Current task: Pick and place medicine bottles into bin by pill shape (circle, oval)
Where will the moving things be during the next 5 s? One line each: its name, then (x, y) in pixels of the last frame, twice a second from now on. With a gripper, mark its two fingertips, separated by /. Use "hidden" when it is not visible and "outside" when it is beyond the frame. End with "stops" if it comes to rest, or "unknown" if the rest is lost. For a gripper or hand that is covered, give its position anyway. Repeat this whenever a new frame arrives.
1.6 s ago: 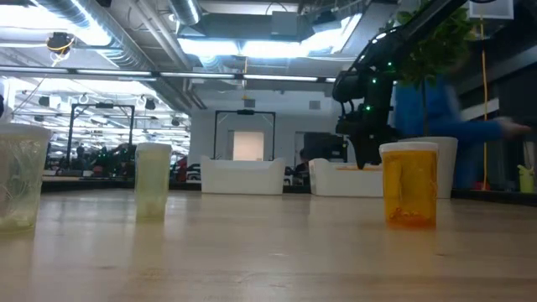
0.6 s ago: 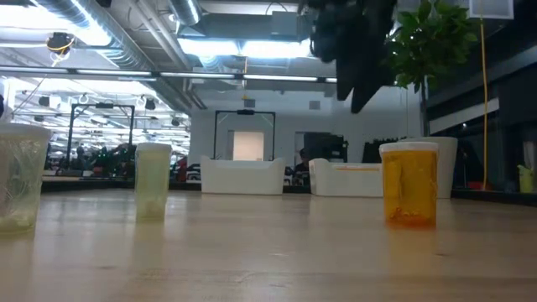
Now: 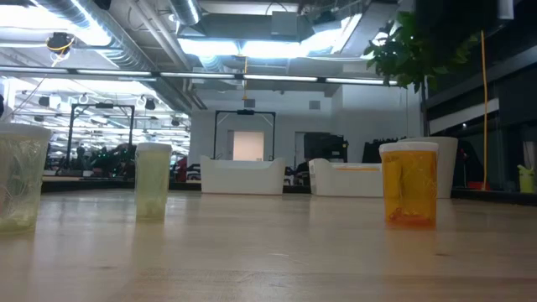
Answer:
orange pill bottle with white cap: (409, 185) (409, 185) (409, 185) (409, 185) (409, 185) (409, 184) (404, 180) (400, 176) (342, 111) (339, 127) (337, 156)
robot's right gripper: (425, 44)/(438, 73) (454, 8)/(456, 55) (424, 8)/(435, 60) (416, 66)/(443, 101) (412, 127)/(444, 145) (391, 165)/(421, 171) (394, 170)/(421, 175) (387, 159)/(402, 164) (341, 102)/(349, 101) (339, 124)/(350, 122) (331, 155)/(344, 155)

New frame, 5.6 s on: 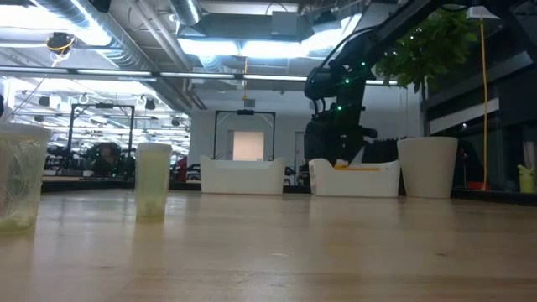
robot's left gripper: outside outside outside outside outside outside outside outside outside (158, 1)/outside (171, 83)/(165, 72)
robot's right gripper: (332, 173)/(347, 172) (330, 171)/(346, 170) (316, 145)/(331, 147) (364, 123)/(370, 114) (394, 89)/(407, 88) (396, 30)/(382, 61) (406, 79)/(400, 97) (412, 105)/(409, 115) stops

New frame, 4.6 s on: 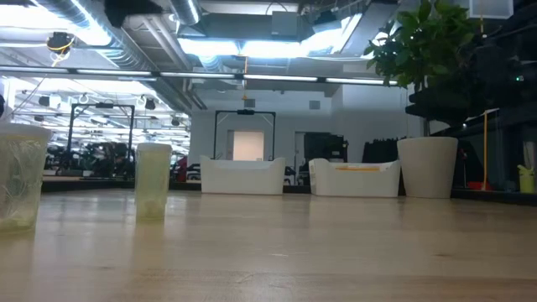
pale blue pill bottle: hidden hidden hidden hidden hidden (227, 127) (228, 135) (230, 149) (232, 164) hidden hidden
robot's left gripper: (166, 16)/(163, 0) (167, 96)/(161, 87) (136, 157)/(126, 155) (159, 168)/(156, 168) (160, 168)/(159, 168) (181, 154)/(184, 153) (242, 95)/(248, 92) (243, 147)/(250, 146) (232, 163)/(239, 164) stops

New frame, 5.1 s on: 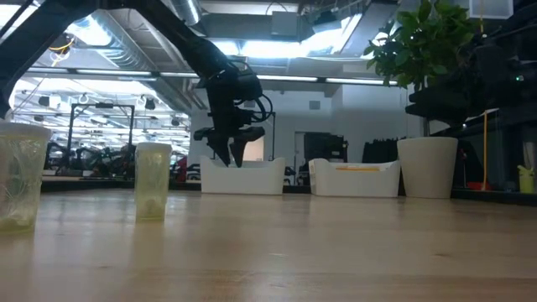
robot's left gripper: (229, 166)/(239, 167) (235, 156)/(245, 156) (238, 99)/(248, 91) (156, 48)/(159, 40) outside outside outside/(3, 78) outside outside outside outside

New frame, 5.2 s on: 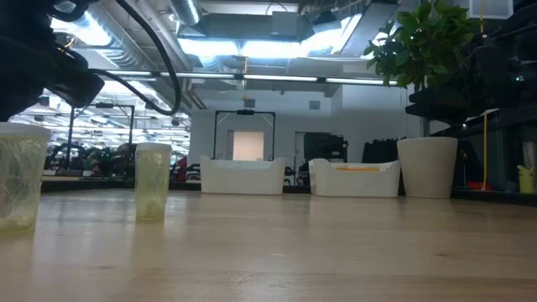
pink pill bottle: hidden (84, 141) (196, 116) (238, 134) (230, 156) (226, 164) hidden hidden hidden hidden hidden
robot's left gripper: outside (77, 131)/(83, 130) (189, 113)/(197, 111) (235, 136)/(241, 134) (225, 155)/(231, 155) (220, 164)/(226, 164) stops

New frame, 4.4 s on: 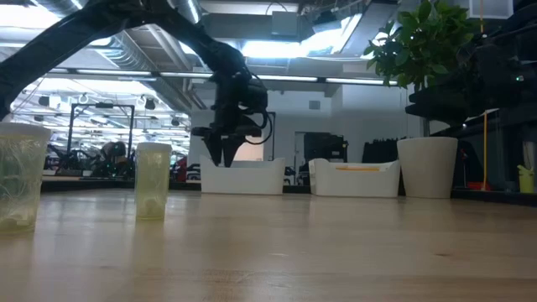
robot's left gripper: (218, 167)/(226, 168) (219, 168)/(228, 168) (220, 167)/(228, 168) (218, 167)/(230, 168) (226, 141)/(238, 140) (212, 89)/(225, 83) (160, 34)/(167, 19) (133, 82)/(146, 66) (94, 110)/(100, 95) (100, 168)/(106, 163) (132, 175)/(145, 167)

